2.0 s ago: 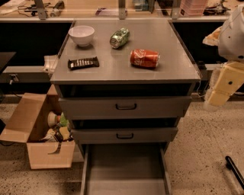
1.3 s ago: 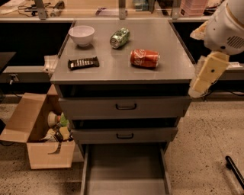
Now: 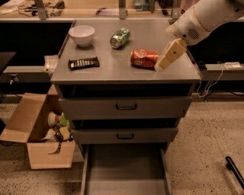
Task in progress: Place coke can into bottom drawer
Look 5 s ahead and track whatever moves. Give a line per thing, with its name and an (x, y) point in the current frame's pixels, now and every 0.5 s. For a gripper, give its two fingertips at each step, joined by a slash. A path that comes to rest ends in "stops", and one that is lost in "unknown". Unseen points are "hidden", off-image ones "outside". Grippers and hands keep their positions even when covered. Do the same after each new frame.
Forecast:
red coke can: (145, 59) (145, 59) (145, 59) (145, 59) (145, 58) (145, 58) (144, 57) (147, 55) (148, 57) (147, 61) (146, 66)
robot gripper with yellow fingers: (158, 69)/(159, 59) (151, 67)/(152, 57) (144, 64)/(145, 54) (138, 63)/(140, 53) (136, 63)/(138, 53) (134, 63)/(137, 54) (134, 62)/(136, 53) (136, 59)/(139, 48) (136, 61)/(139, 49) (136, 65)/(139, 54) (136, 69)/(139, 58)

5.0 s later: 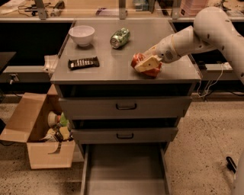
red coke can: (146, 66) (149, 72) (150, 84) (151, 98) (150, 103) (151, 116) (155, 141) (155, 149) (153, 155) (153, 158) (152, 161)
robot gripper with yellow fingers: (136, 69)/(139, 58) (139, 77)/(142, 64) (140, 90)/(141, 75) (140, 104)/(141, 88) (140, 110)/(141, 94) (141, 122)/(142, 106) (146, 147)/(146, 131) (146, 155)/(146, 140) (144, 160)/(145, 146) (144, 162)/(146, 149) (144, 165)/(146, 153)

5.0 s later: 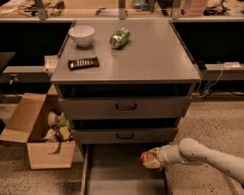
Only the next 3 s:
red coke can: (152, 161) (150, 164) (147, 167) (145, 169) (146, 171) (148, 174) (150, 176)
robot gripper with yellow fingers: (144, 165)/(146, 153) (143, 167)/(145, 156) (140, 170)/(142, 160) (139, 172)/(141, 162) (139, 174)/(142, 163) (139, 176)/(142, 162) (139, 178)/(143, 162)

